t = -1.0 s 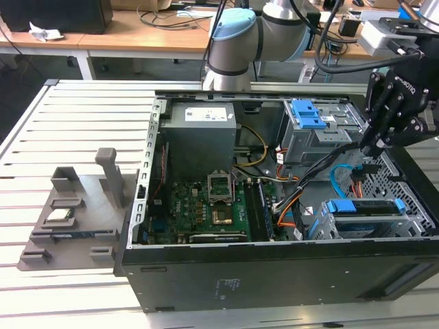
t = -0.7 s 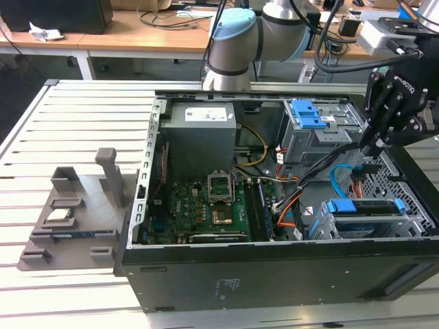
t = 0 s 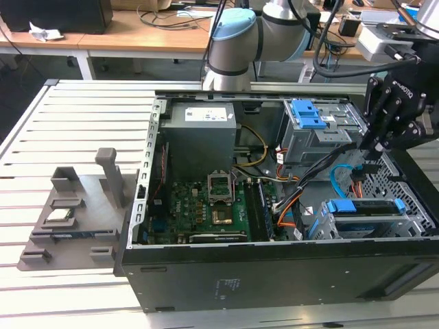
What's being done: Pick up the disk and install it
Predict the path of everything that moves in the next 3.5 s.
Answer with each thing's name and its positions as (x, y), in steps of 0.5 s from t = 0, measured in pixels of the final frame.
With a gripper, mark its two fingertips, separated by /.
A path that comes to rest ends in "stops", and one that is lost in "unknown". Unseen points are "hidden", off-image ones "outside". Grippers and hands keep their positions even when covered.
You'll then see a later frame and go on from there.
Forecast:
black Robotiq gripper: (361, 151)/(368, 159) (363, 159)/(369, 167) (364, 165)/(369, 173) (363, 168)/(369, 175) (361, 171)/(368, 178) (362, 172)/(368, 179) stops

